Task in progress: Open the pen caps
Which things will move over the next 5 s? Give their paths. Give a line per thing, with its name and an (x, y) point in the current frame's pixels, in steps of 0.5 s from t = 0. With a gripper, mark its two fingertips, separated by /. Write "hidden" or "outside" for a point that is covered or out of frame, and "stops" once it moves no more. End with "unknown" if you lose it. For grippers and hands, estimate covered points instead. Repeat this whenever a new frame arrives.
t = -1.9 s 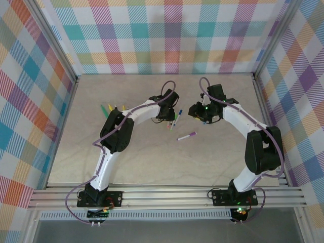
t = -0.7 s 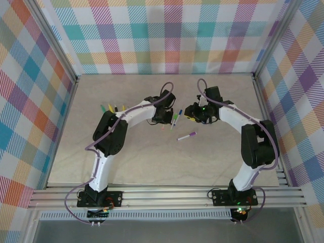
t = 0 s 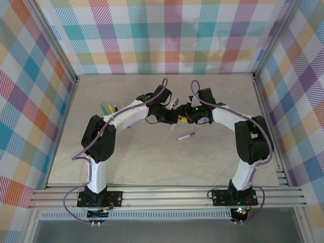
white marker with pink end: (174, 121) (174, 121) (174, 122) (170, 125) (153, 134) (142, 119) (138, 118) (133, 120) stops
pink cap: hidden hidden hidden hidden (187, 97) (196, 111) (201, 117) (204, 120) stops
robot's left gripper: (177, 122)/(177, 122) (176, 122)/(177, 122) (175, 125)/(177, 125) (175, 127)/(175, 127) (154, 130)/(155, 130) (144, 120)/(145, 120) (136, 119)/(137, 119) (134, 116)/(138, 116) (133, 114)/(138, 114) (160, 113)/(167, 114) (179, 127)/(185, 130)
robot's right gripper: (175, 115)/(179, 118) (175, 116)/(176, 117) (174, 116)/(174, 117) (174, 116)/(175, 117) (185, 95)/(185, 96) (195, 112)/(196, 112) (199, 116)/(200, 117) (202, 118)/(205, 119) (202, 118)/(207, 120) (201, 113)/(208, 116) (204, 118)/(212, 121)

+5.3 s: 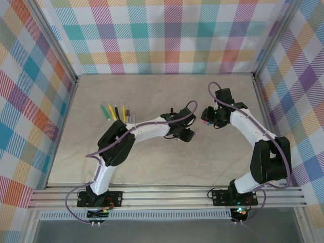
white marker with purple end: (187, 136) (187, 136) hidden hidden (177, 128) (179, 127) (178, 127) (178, 127) (177, 127) stops
purple cap: (193, 134) (193, 134) hidden hidden (181, 123) hidden hidden hidden hidden hidden hidden
robot's left gripper: (183, 133)/(189, 137) (181, 136)/(185, 139) (183, 137)/(184, 137) (176, 134)/(176, 134) (177, 132)/(178, 132) (179, 131)/(179, 131) (178, 131)/(180, 132) (177, 131)/(178, 131) (176, 134)/(176, 134) stops
robot's right gripper: (204, 118)/(211, 121) (204, 117)/(210, 120) (202, 117)/(209, 120) (195, 121)/(200, 125) (186, 120)/(191, 125) (182, 122)/(183, 123) (181, 122)/(181, 122) (179, 122)/(180, 122) (178, 123)/(179, 124) (176, 121)/(177, 122) (176, 118)/(177, 119)

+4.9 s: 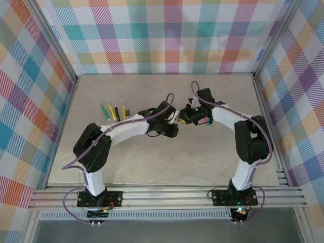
white marker with purple end: (175, 126) (174, 126) hidden hidden hidden hidden (143, 125) stops
purple cap: hidden hidden hidden hidden (199, 113) (201, 119) (201, 121) (201, 122) hidden hidden hidden
robot's left gripper: (174, 133)/(176, 133) (173, 133)/(175, 133) (174, 134)/(176, 135) (152, 149)/(154, 149) (147, 128)/(149, 128) (142, 126)/(144, 126) (140, 123)/(144, 124) (140, 117)/(144, 118) (161, 116)/(165, 117) (167, 117)/(171, 117) (169, 117)/(173, 118)
robot's right gripper: (176, 118)/(177, 119) (173, 119)/(174, 120) (176, 119)/(176, 119) (195, 95)/(196, 96) (199, 112)/(200, 112) (201, 117)/(202, 117) (201, 120)/(204, 120) (199, 121)/(203, 121) (193, 117)/(198, 118) (192, 122)/(198, 123) (192, 123)/(197, 124)

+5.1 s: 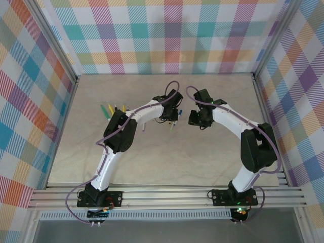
robot's left gripper: (169, 118)/(173, 118) (169, 118)/(172, 118) (170, 117)/(170, 117) (165, 115)/(165, 115) (171, 122)/(171, 122) (173, 123)/(173, 123) (174, 122)/(174, 122) (174, 122)/(174, 122) (172, 122)/(174, 123) (173, 124)/(176, 124) (175, 124)/(175, 124)
robot's right gripper: (192, 123)/(197, 124) (191, 123)/(197, 124) (189, 122)/(194, 123) (181, 121)/(186, 123) (176, 116)/(182, 120) (173, 112)/(178, 117) (174, 111)/(177, 113) (174, 111)/(176, 113) (175, 113)/(175, 114) stops

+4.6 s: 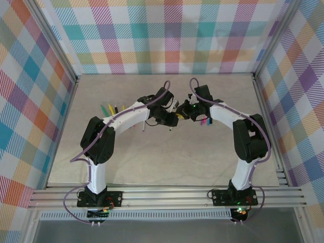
white marker with black end: (174, 121) (174, 122) (174, 121) (183, 106) (186, 107) (180, 116) (176, 120) (174, 126) (171, 132) hidden hidden
black cap: hidden hidden hidden hidden hidden hidden hidden hidden (179, 95) (187, 100) (193, 107)
robot's left gripper: (174, 124)/(176, 124) (175, 124)/(175, 124) (175, 124)/(175, 124) (173, 132)/(173, 132) (166, 134)/(172, 136) (170, 124)/(177, 126) (169, 123)/(176, 125) (174, 123)/(174, 123) (170, 125)/(171, 125) (160, 135)/(161, 135) (155, 127)/(156, 127)
robot's right gripper: (175, 114)/(176, 114) (176, 114)/(177, 115) (175, 116)/(175, 116) (178, 102)/(178, 103) (187, 105)/(188, 106) (179, 111)/(180, 112) (176, 112)/(177, 112) (174, 113)/(175, 113) (171, 104)/(172, 105) (189, 94)/(190, 95) (196, 109)/(196, 109)

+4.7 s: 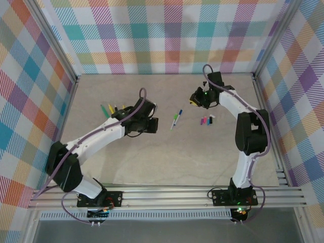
black cap: (191, 103) (194, 110) (198, 118) (199, 121) (199, 122) (199, 122) hidden hidden hidden hidden hidden
robot's left gripper: (154, 127)/(155, 127) (154, 126)/(155, 126) (150, 126)/(150, 126) (148, 123)/(150, 123) (149, 118)/(152, 118) (163, 116)/(166, 116) (168, 119)/(171, 119) (172, 122)/(175, 123) (170, 125)/(173, 126) (170, 125)/(172, 126) (169, 127)/(169, 127)
robot's right gripper: (191, 101)/(192, 101) (197, 111)/(198, 111) (198, 119)/(199, 120) (199, 120)/(202, 121) (194, 116)/(198, 117) (188, 119)/(194, 121) (188, 119)/(193, 121) (187, 118)/(193, 120) (187, 118)/(192, 120) (186, 118)/(191, 120) (184, 119)/(189, 121)

